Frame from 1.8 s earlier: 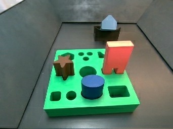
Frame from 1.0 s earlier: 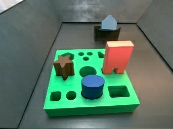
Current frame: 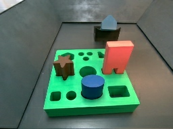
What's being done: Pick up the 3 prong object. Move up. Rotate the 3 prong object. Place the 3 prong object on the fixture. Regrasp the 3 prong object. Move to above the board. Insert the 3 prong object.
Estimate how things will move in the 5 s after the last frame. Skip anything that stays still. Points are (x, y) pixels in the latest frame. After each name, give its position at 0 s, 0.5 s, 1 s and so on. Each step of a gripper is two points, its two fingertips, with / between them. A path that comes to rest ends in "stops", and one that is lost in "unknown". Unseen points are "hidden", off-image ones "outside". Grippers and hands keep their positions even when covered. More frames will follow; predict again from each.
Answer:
gripper: outside outside outside outside outside outside outside outside outside (113, 11)/(94, 11) (113, 22)/(96, 22)

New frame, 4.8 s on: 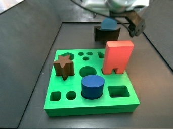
light blue three-prong peg: (109, 23) (108, 23) (109, 22) (111, 14) (111, 5) (111, 1) hidden hidden hidden (92, 1) (84, 2)
gripper: (113, 18)/(95, 18) (113, 28)/(96, 28) (110, 28)/(102, 29) (113, 18)/(105, 18) (117, 4)/(108, 4) outside outside outside outside outside outside

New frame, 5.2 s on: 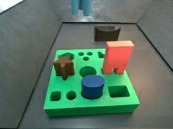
light blue three-prong peg: (81, 2) (87, 3) (92, 5) (95, 9) (92, 14) (89, 19) (86, 25) (85, 30) (83, 33) (82, 35) (81, 37)
gripper: outside outside outside outside (100, 3)/(89, 1) (95, 14)/(86, 11) (92, 21)/(84, 17) (90, 26)/(82, 23) (88, 29)/(80, 26) (86, 32)/(79, 29) (85, 34)/(78, 31)

